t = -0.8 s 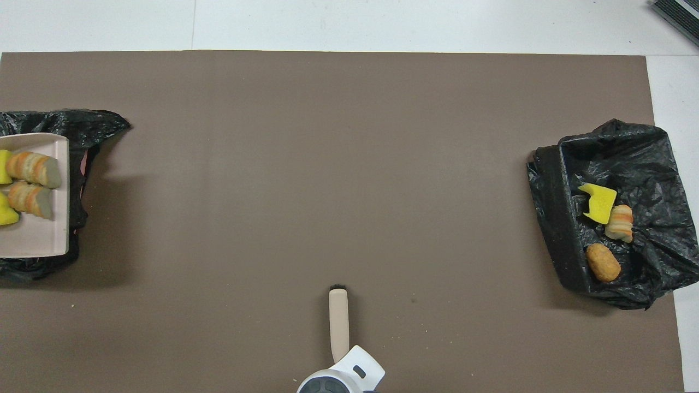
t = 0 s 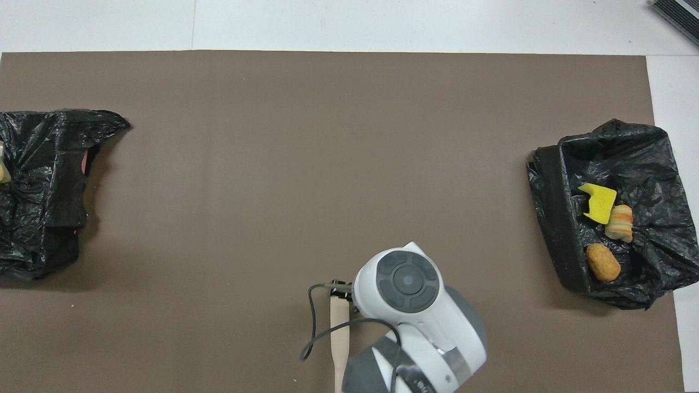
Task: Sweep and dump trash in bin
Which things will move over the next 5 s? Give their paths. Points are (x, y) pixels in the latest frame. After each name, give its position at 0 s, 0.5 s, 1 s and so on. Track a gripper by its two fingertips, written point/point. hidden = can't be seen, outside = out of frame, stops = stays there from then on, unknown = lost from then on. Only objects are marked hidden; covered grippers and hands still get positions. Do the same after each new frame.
beige dustpan: hidden hidden hidden (11, 176) (80, 146) (175, 145) (260, 155) (293, 164) (316, 171) stops
striped toy bread roll: (1, 166) (25, 142) (31, 140) (31, 140) hidden hidden (31, 140) (31, 140) (31, 140) (31, 140) hidden
robot's left gripper: outside outside outside outside (7, 201)/outside (146, 203)/(128, 198) (254, 214)/(237, 212) (312, 215)/(298, 214) (324, 213)/(299, 214) (274, 172)/(231, 179) (203, 154)/(156, 155)
robot's right gripper: (385, 299)/(345, 293) (443, 217)/(397, 206) (478, 196)/(427, 183) (541, 170)/(486, 155) (625, 182)/(559, 168) (645, 196)/(576, 181) (652, 198)/(584, 183) (657, 197)/(589, 183) (663, 197)/(595, 182) stops

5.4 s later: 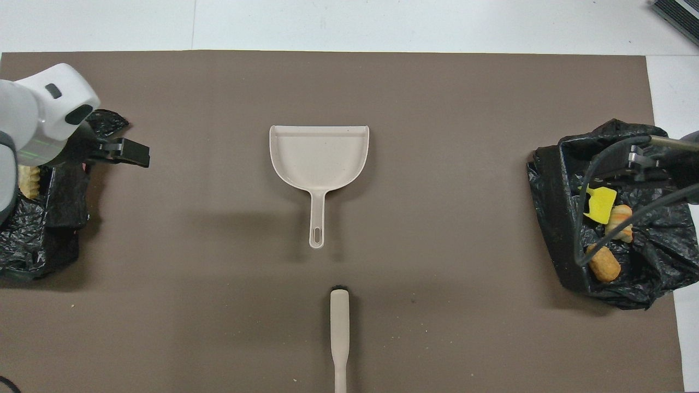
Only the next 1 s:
robot's left gripper: (140, 159)/(89, 157) (89, 162)/(35, 160) (78, 170)/(21, 168)
robot's right gripper: (663, 197)/(595, 182) (664, 189)/(597, 176) (653, 183)/(588, 178)

